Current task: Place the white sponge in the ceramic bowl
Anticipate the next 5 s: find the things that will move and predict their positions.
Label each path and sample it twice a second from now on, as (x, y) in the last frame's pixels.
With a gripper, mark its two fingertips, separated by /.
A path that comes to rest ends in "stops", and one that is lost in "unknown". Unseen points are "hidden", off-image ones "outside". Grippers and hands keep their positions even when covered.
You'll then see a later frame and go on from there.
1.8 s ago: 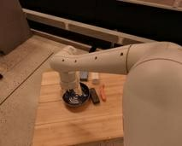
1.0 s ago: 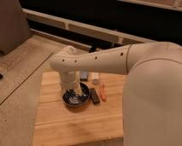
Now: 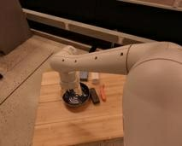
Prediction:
robot's right gripper: (63, 96)/(81, 94) (64, 92)/(81, 89) (63, 78)/(80, 73) (65, 73)/(82, 68) (68, 73)/(85, 67) (74, 68)/(90, 63) (82, 70)/(96, 65) (84, 71)/(98, 66) (83, 68)/(97, 66) (83, 70)/(97, 69) (83, 76)/(95, 72)

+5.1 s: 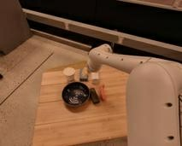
blue-gray sponge: (84, 75) (84, 75) (84, 75) (84, 75) (84, 75) (84, 75) (84, 75) (83, 74) (81, 75) (79, 76) (74, 85)
white paper cup: (69, 75) (69, 75) (69, 75) (69, 75) (68, 75) (66, 75) (66, 75) stops
robot's right gripper: (82, 76)/(94, 72) (81, 74)/(92, 70) (79, 71)/(89, 67) (77, 72)/(91, 66) (73, 76)/(85, 70) (75, 78)/(87, 72) (79, 79)/(89, 74) (80, 75)/(83, 74) (78, 72)/(79, 72) (77, 77)/(78, 77) (71, 85)/(72, 84)

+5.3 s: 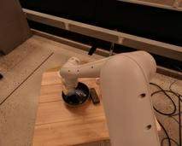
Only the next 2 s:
blue-gray sponge: (71, 90) (77, 94) stops
robot's right gripper: (69, 90)/(70, 90) (75, 94)/(76, 92) (72, 96)/(80, 90) (68, 98)/(82, 87) (68, 98)/(82, 87)

